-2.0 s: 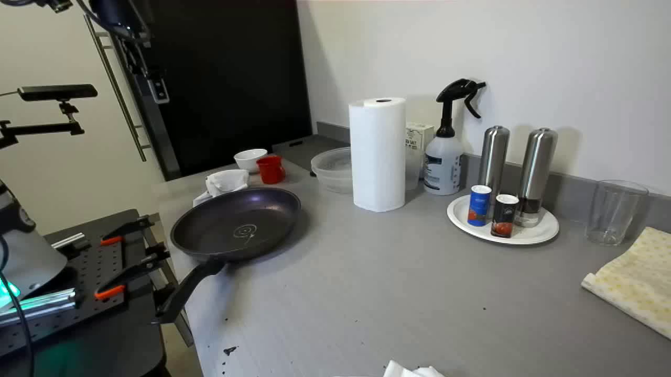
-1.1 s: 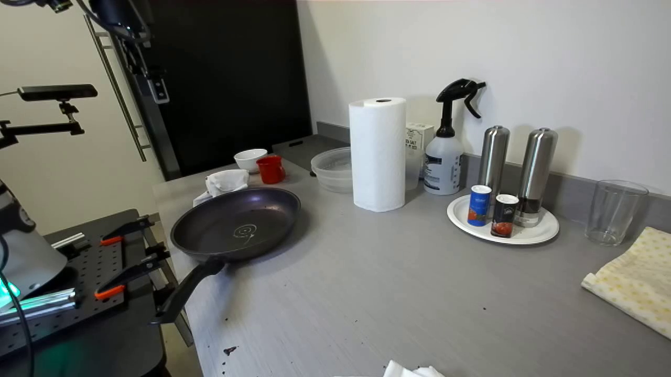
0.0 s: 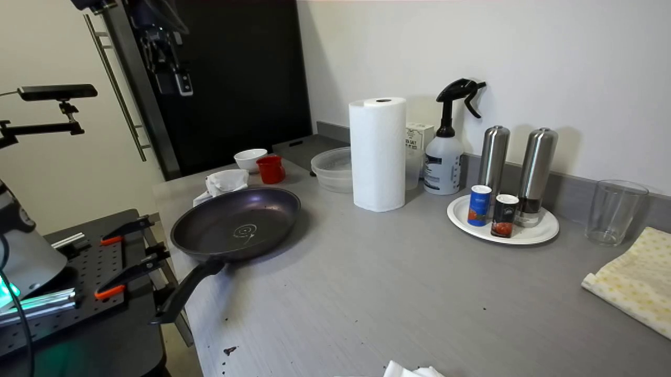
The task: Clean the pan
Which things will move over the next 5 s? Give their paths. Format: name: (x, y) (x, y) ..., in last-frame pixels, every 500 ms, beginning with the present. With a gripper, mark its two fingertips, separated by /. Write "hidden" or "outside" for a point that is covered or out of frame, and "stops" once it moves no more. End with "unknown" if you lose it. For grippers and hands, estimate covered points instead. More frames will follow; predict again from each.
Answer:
gripper: (188, 95)/(170, 94) (205, 103)/(185, 104) (214, 115)/(194, 117) (224, 131)/(204, 134) (225, 148)/(205, 150) (225, 162)/(205, 163) (235, 176)/(216, 175) (239, 185)/(220, 183) (236, 191)/(218, 188) (231, 191)/(222, 190) (226, 182)/(223, 182)

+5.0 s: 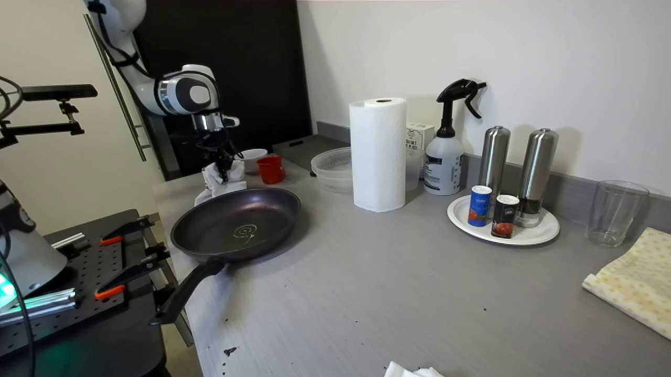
white cloth with red stripes: (221, 181) (211, 173) (206, 156) (212, 140) (227, 141) (245, 153) (262, 174) (271, 198) (271, 213) (267, 214) (260, 209)
gripper: (226, 182)/(223, 182) (217, 167)/(214, 167) (208, 146)/(206, 146) (215, 127)/(213, 126) (235, 125)/(234, 124) (251, 138)/(250, 137) (271, 162)/(270, 160) (281, 188)/(280, 186) (279, 207)/(277, 205) (274, 212)/(272, 209) (267, 206)/(264, 203)

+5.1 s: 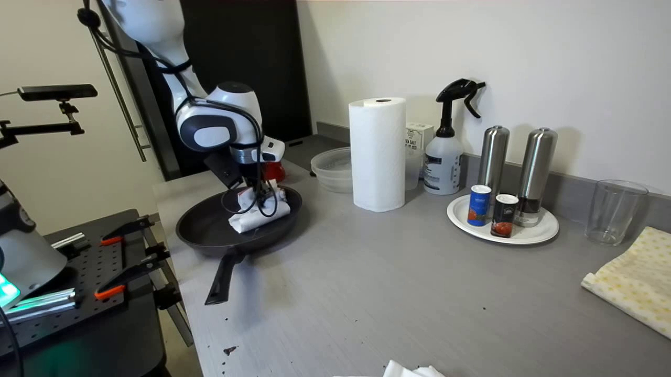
white cloth with red stripes: (259, 208) (238, 208) (223, 198) (209, 186) (207, 171) (232, 160) (247, 167) (239, 183) (231, 198) (227, 209) (234, 215)
gripper: (264, 205)/(262, 203) (241, 206)/(239, 203) (225, 197)/(223, 195) (206, 175)/(202, 173) (197, 155)/(193, 154) (235, 142)/(232, 140) (256, 152)/(254, 150) (247, 179)/(245, 178) (236, 199)/(235, 198) (232, 207)/(230, 206) (242, 216)/(240, 215)

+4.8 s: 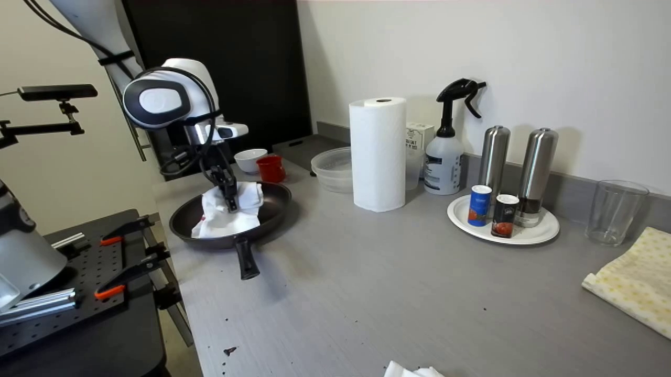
white cloth with red stripes: (229, 213) (241, 218) (241, 219) (241, 220) (234, 221) (208, 220) (197, 213) (198, 201) (197, 191) (193, 176) (189, 160)
gripper: (235, 211)/(233, 210) (253, 222)/(251, 220) (263, 228)/(262, 227) (263, 228)/(261, 226) (248, 229)/(246, 227) (218, 228)/(216, 227) (208, 216)/(205, 215) (206, 196)/(203, 195) (201, 185)/(197, 185) (199, 170)/(196, 170) (194, 154)/(190, 155)

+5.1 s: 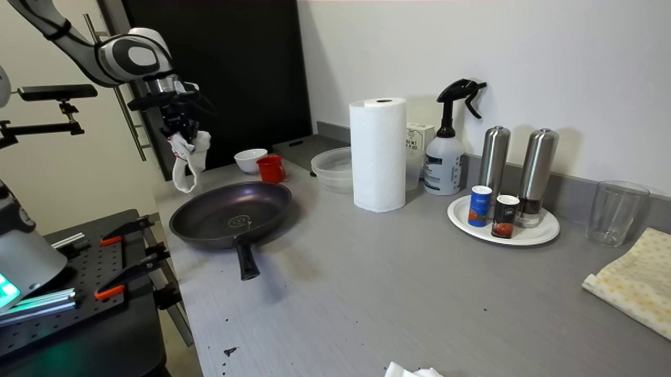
white cloth with red stripes: (189, 158) (190, 160) (199, 159) (199, 159) (202, 168) (206, 178) (201, 185) stops
gripper: (193, 153)/(189, 154) (194, 151)/(190, 152) (201, 150)/(197, 151) (199, 149)/(196, 150) (208, 159)/(204, 159) (211, 175)/(207, 175) (204, 188)/(200, 187) (205, 189)/(195, 188) (212, 187)/(190, 186) (211, 180)/(187, 181) (204, 167)/(180, 170)

